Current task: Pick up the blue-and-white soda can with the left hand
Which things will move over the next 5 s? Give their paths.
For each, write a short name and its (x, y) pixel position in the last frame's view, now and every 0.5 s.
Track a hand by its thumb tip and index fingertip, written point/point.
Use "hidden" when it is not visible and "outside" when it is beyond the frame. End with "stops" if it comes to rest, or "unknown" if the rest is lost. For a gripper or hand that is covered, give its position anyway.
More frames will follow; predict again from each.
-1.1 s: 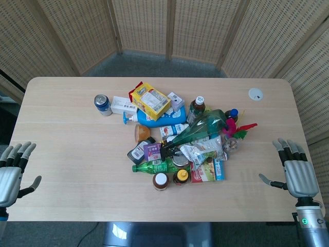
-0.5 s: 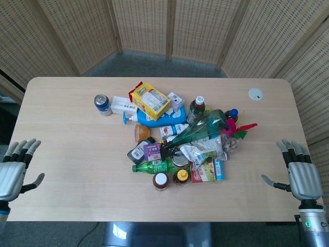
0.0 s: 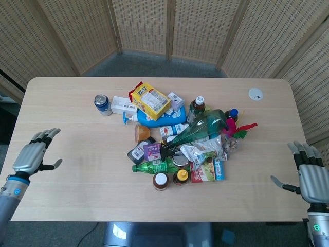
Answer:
blue-and-white soda can: (103, 105) (103, 105) (103, 105) (103, 105) (105, 106) (109, 110) (114, 115) (118, 117) (118, 117) (118, 117) (114, 118)
white carton: (124, 106) (124, 106) (124, 106) (124, 106) (125, 107) (130, 109) (133, 108) stops
yellow snack package: (150, 101) (150, 101) (150, 101) (150, 101) (151, 101) (156, 102) (159, 102) stops
blue pump bottle: (158, 116) (158, 116) (158, 116) (158, 116) (159, 117) (164, 117) (167, 117) stops
small lavender box: (175, 101) (175, 101) (175, 101) (175, 101) (176, 102) (181, 102) (184, 101) stops
tea bottle with white cap: (196, 111) (196, 111) (196, 111) (196, 111) (197, 110) (202, 110) (205, 109) stops
left hand: (61, 160)/(60, 130) (82, 143)/(78, 117) (96, 128)/(89, 105) (103, 118)/(94, 98) (109, 114)/(98, 96) (111, 121)/(103, 102) (106, 133)/(101, 110) (99, 140)/(96, 116) (113, 128)/(107, 107) (123, 125)/(116, 103) (116, 120)/(114, 106)
right hand: (271, 176)/(288, 144) (282, 177)/(303, 144) (289, 177)/(312, 145) (293, 178)/(318, 147) (296, 179)/(322, 148) (296, 179)/(322, 148) (295, 180)/(320, 148) (294, 181)/(319, 149) (300, 182)/(328, 151) (306, 183)/(328, 153) (306, 184)/(328, 153)

